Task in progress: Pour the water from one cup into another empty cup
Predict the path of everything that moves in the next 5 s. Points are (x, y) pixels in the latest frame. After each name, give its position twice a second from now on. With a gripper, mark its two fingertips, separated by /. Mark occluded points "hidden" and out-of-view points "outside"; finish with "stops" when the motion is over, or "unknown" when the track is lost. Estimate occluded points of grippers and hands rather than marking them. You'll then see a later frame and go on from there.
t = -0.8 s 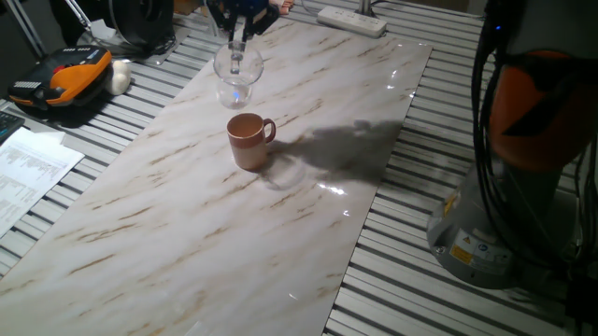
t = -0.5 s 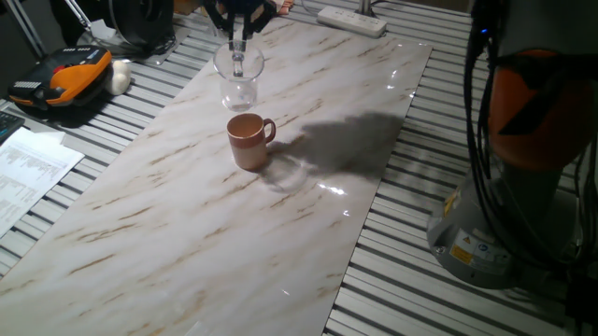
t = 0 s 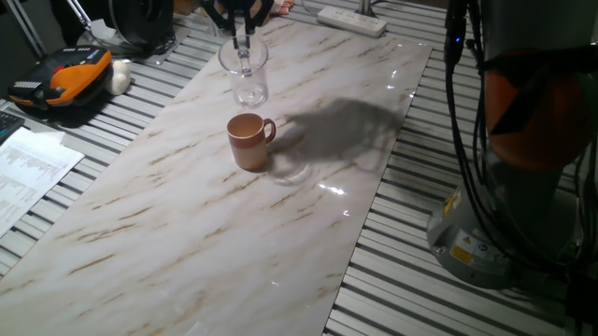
clear plastic cup with handle: (246, 71) (247, 71) (244, 74) (238, 86) (232, 102) (229, 114) (225, 135) (225, 148) (227, 156) (230, 166) (237, 178)
gripper: (237, 46)/(246, 46) (239, 45)/(248, 45) (238, 47)/(247, 47) (232, 62)/(241, 63) (228, 74)/(238, 75) (226, 90)/(235, 91) (225, 108)/(234, 110) (225, 119)/(234, 121) (226, 133)/(235, 135) (232, 139)/(241, 140) (239, 150)/(248, 152)

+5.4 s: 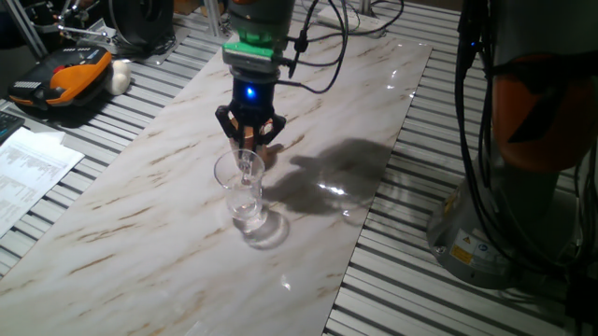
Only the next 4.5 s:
gripper: (242, 156)/(251, 158) (244, 161)/(253, 163) (245, 162)/(253, 164) (247, 165)/(255, 168) (247, 165)/(255, 168) (246, 165)/(254, 168) (242, 163)/(256, 168) (236, 157)/(258, 164) (230, 145)/(253, 152) (231, 126)/(244, 130)

